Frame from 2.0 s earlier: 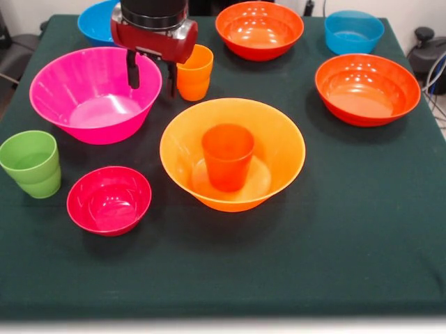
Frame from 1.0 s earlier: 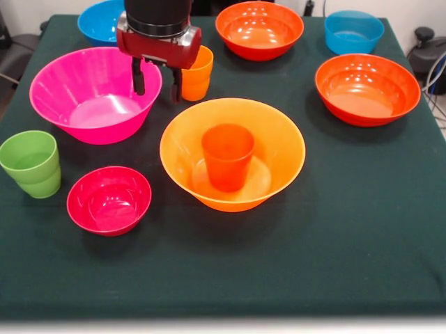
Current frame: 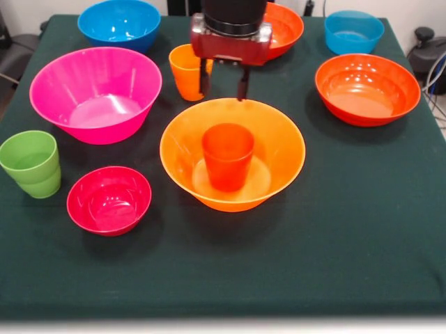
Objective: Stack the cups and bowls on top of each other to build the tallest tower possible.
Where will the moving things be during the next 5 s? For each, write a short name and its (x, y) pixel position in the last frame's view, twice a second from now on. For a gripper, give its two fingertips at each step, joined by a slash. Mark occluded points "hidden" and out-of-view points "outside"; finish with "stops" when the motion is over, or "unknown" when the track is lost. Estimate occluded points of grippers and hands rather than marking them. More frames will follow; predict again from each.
robot gripper: (204, 95)/(241, 99) (246, 95)/(283, 98) (267, 95)/(304, 97) (275, 94)/(311, 96) (279, 94)/(316, 95) (280, 94)/(317, 95) (282, 94)/(319, 95) (300, 93)/(337, 94) (318, 95)/(353, 95) (310, 99)/(344, 99) (303, 106)/(337, 106)

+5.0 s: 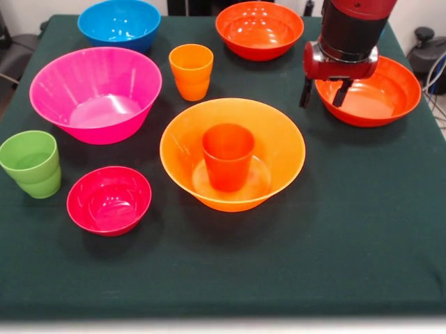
shallow red-orange bowl: (368, 90) (368, 90) (368, 91) (368, 92) (367, 94) (370, 102) (371, 104) (375, 113) (366, 128) (360, 131) (359, 130)
robot gripper: (303, 106)/(337, 106) (304, 107)/(337, 106) (306, 108)/(339, 107) (307, 110)/(338, 109) (307, 111)/(326, 111) (314, 111)/(327, 111) (315, 111)/(328, 111) (318, 111)/(331, 111) (318, 106)/(331, 106) (314, 103)/(327, 104) (313, 101)/(326, 103)

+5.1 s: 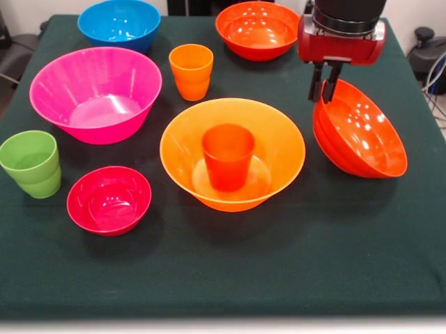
shallow red-orange bowl: (359, 129) (359, 121) (362, 113) (363, 107) (359, 108) (361, 109) (360, 108) (356, 108) (350, 105) (358, 92) (366, 88)
robot gripper: (313, 101)/(326, 102) (313, 93)/(327, 94) (314, 83)/(328, 85) (313, 75)/(327, 76) (307, 76)/(321, 78) (307, 77)/(321, 78) (305, 77)/(319, 78) (296, 78)/(311, 79) (288, 73)/(302, 75) (295, 62)/(309, 62) (301, 58)/(316, 58)

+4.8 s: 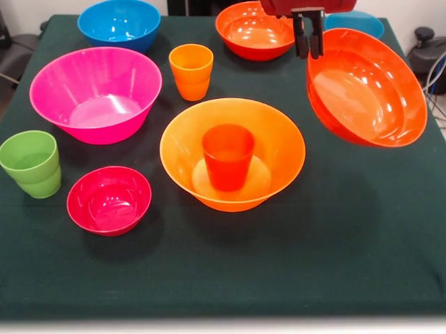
shallow red-orange bowl: (367, 88) (365, 88) (362, 83) (357, 76) (334, 80) (318, 87) (314, 90) (305, 88) (301, 87) (295, 89) (285, 99)
robot gripper: (302, 57)/(318, 58) (298, 59)/(314, 58) (294, 54)/(309, 53) (287, 48)/(302, 47) (262, 50)/(278, 49) (247, 57)/(262, 55) (243, 61)/(258, 59) (233, 59)/(248, 57) (227, 59)/(243, 58) (220, 63)/(237, 62) (211, 73)/(227, 72)

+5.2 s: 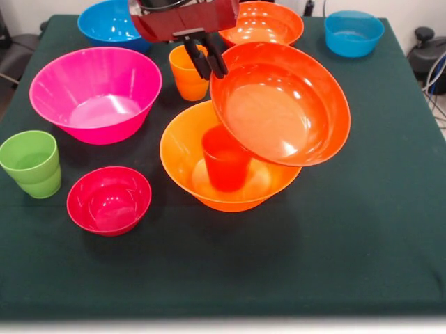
shallow red-orange bowl: (280, 104) (270, 109) (260, 102) (262, 98) (263, 98) (258, 98) (248, 95) (248, 92) (263, 92) (269, 93) (259, 98)
robot gripper: (206, 78)/(222, 77) (198, 86)/(214, 84) (189, 81)/(204, 79) (190, 78)/(206, 76) (191, 78)/(207, 75) (184, 77)/(200, 75) (171, 75)/(187, 71) (168, 75)/(185, 71) (182, 78)/(199, 73) (186, 80)/(203, 75) (177, 87)/(193, 81)

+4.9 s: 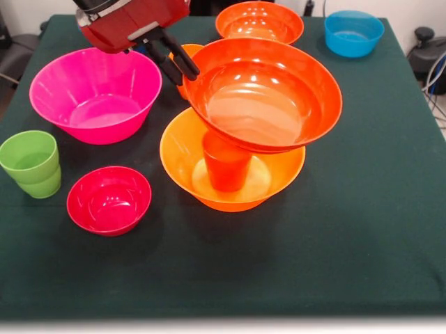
shallow red-orange bowl: (262, 95) (247, 111) (251, 110) (252, 110) (249, 111) (249, 111) (250, 110) (249, 109) (248, 109) (248, 111) (250, 114)
robot gripper: (179, 84)/(195, 78) (169, 100)/(184, 93) (174, 100)/(189, 95) (177, 100)/(192, 95) (175, 101)/(190, 96) (174, 102)/(189, 96) (175, 102)/(190, 96) (173, 102)/(189, 97) (173, 103)/(189, 98) (173, 105)/(188, 100) (176, 109)/(191, 103)

